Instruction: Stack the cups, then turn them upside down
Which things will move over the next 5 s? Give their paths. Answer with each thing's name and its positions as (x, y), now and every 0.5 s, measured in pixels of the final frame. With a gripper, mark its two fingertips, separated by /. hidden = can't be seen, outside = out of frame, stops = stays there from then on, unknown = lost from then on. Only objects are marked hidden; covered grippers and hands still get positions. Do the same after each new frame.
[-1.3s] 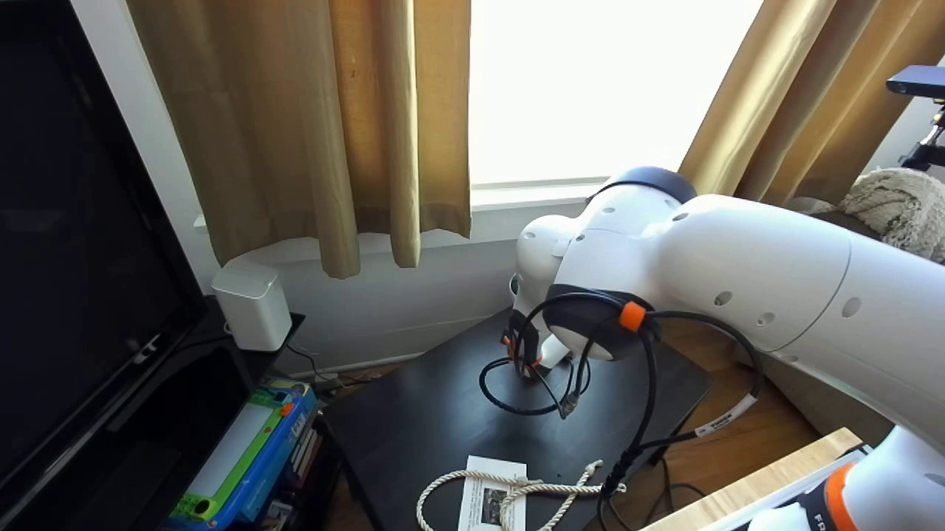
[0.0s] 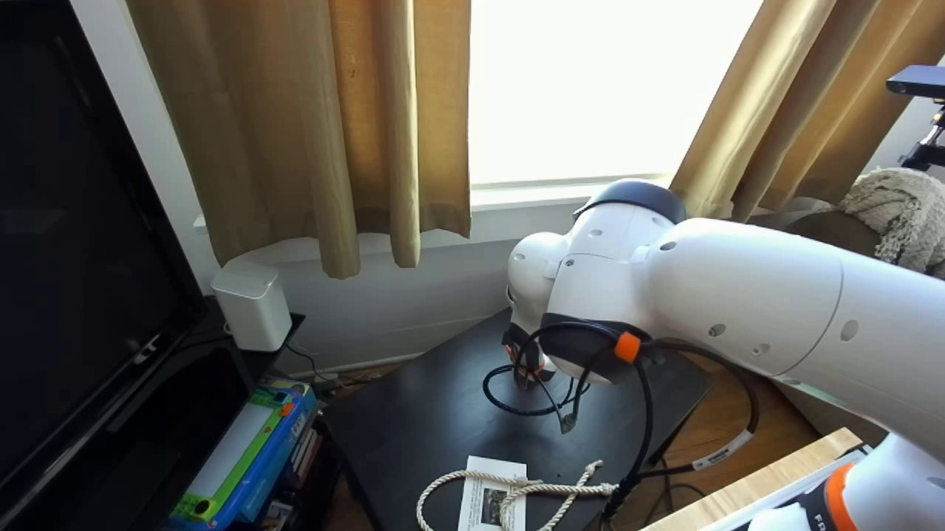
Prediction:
gripper: (557, 333)/(537, 327) (550, 320)/(529, 314) (550, 328)/(529, 324) (550, 327)/(529, 324) (557, 323)/(537, 319) (556, 326)/(536, 321) (556, 327)/(536, 321) (558, 325)/(533, 320) (554, 326)/(525, 319) (555, 302)/(526, 294) (561, 295)/(529, 286)

